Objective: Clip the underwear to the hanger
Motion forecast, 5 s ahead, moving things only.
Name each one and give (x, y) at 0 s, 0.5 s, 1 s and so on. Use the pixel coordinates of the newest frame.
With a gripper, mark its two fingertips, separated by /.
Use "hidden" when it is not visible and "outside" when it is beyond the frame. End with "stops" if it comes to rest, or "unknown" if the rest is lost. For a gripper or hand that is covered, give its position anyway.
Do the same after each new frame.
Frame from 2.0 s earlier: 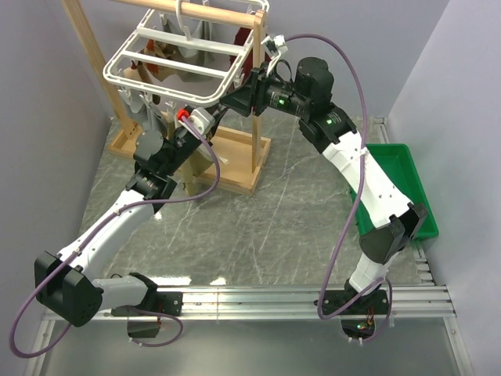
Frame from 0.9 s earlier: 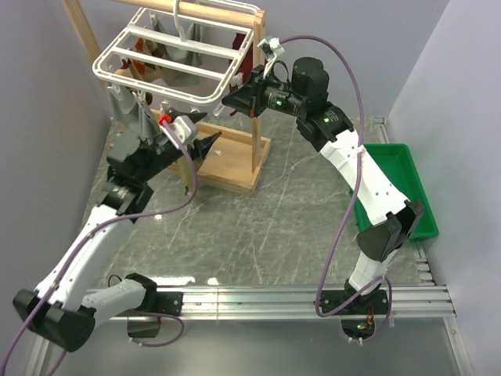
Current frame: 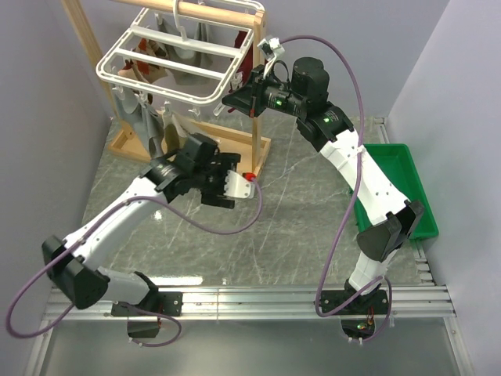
olive underwear with pale waistband: (180, 157) (181, 159) (184, 159) (188, 161) (193, 163) (200, 159) (202, 153) (203, 151) (204, 148) stops
robot's left gripper: (229, 166)/(225, 195) (228, 146)/(227, 174) (210, 140)/(210, 167) (204, 157)/(204, 157) (210, 162)/(210, 162) (211, 155)/(211, 155) (207, 129)/(207, 129) (212, 128)/(212, 128) (217, 125)/(217, 125) stops

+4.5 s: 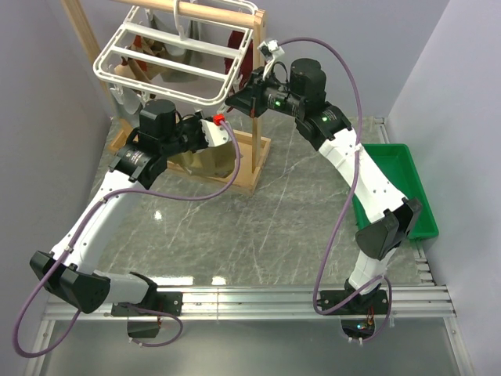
robot's left gripper: (218, 125)/(218, 125) (218, 122)/(218, 122) (220, 120)/(220, 120) (221, 119)/(221, 119) (221, 117)/(221, 117) (221, 117)/(221, 117) (222, 117)/(222, 117) (222, 117)/(222, 117) stops

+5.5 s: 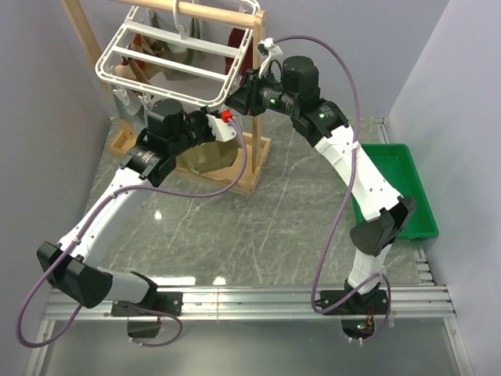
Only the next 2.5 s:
olive underwear with pale waistband: (204, 143) (204, 143) (207, 139) (206, 139) (207, 138) (215, 138)
robot's left gripper: (219, 114)/(219, 114) (220, 113)/(220, 113) (220, 111)/(220, 111) (220, 110)/(220, 110) (213, 104)/(219, 114) (196, 102)/(218, 128)
robot's right gripper: (225, 102)/(229, 101) (223, 102)/(230, 100) (220, 104)/(232, 100) (221, 105)/(241, 100) (231, 108)/(250, 101) (245, 114)/(264, 105)

